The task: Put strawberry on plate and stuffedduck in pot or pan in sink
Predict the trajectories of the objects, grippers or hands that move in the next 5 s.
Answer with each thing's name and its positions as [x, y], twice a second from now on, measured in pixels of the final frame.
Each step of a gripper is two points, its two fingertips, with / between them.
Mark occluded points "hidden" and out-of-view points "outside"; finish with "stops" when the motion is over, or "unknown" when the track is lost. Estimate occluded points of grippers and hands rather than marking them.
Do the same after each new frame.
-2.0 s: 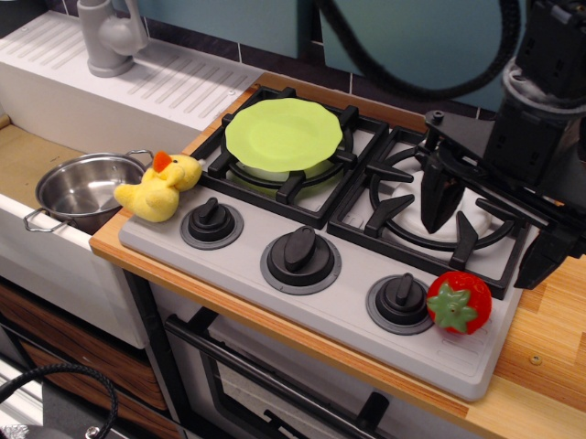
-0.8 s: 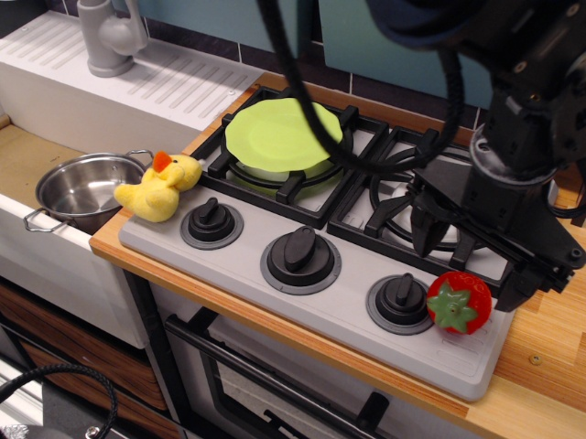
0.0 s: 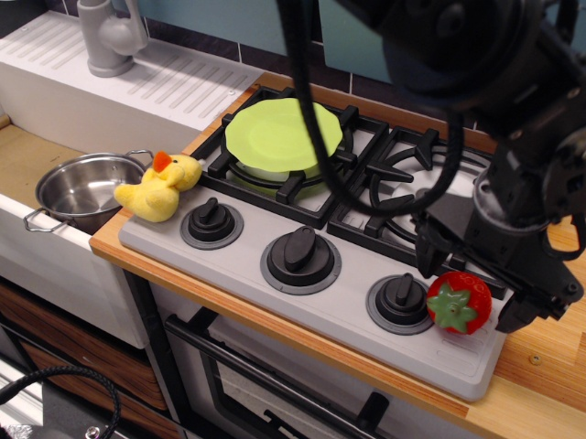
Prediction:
red toy strawberry: [459, 303] [465, 308] [471, 316] [470, 247] [419, 172] [374, 131] [334, 119] [312, 113] [290, 112] [286, 121] [295, 133]
black robot gripper: [426, 276]/[503, 330] [427, 297]/[502, 349] [428, 311]/[495, 359] [426, 244]/[494, 297] [385, 173]/[443, 219] [347, 137]/[395, 177] [315, 122]/[353, 161] [296, 116]/[327, 151] [276, 114]/[303, 148] [270, 115]/[303, 154] [294, 97]/[330, 139]

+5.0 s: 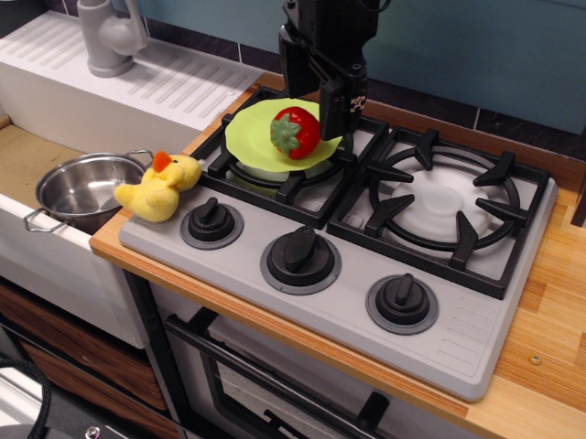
red toy strawberry: [295, 133] [305, 135] stops
yellow stuffed duck: [159, 187] [159, 187] [159, 187] [159, 187] [159, 187] [159, 187] [159, 187] [158, 187] [147, 189] [134, 192] [120, 150]
black robot gripper: [294, 97]/[330, 139] [307, 54]/[353, 97] [291, 49]/[332, 97] [225, 36]/[262, 87] [171, 39]/[207, 91] [148, 82]/[195, 128] [140, 134]/[193, 176] [142, 148]/[187, 187] [136, 160]/[173, 192] [128, 171]/[157, 194] [120, 133]/[149, 155]

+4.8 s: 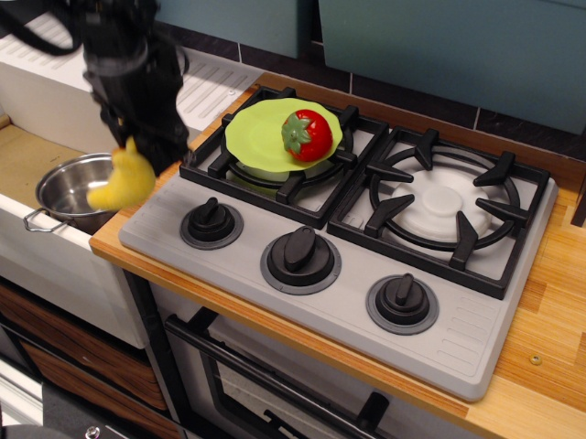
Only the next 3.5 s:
yellow stuffed duck: [127, 173] [109, 117] [100, 92] [103, 117] [103, 151] [95, 172] [96, 182] [96, 186]
black robot gripper: [125, 154]/[156, 176] [111, 101]/[139, 123] [104, 78]/[129, 99] [108, 102]/[130, 121] [107, 134]/[128, 151] [96, 145]/[120, 167] [81, 118]/[113, 145] [67, 69]/[103, 100]

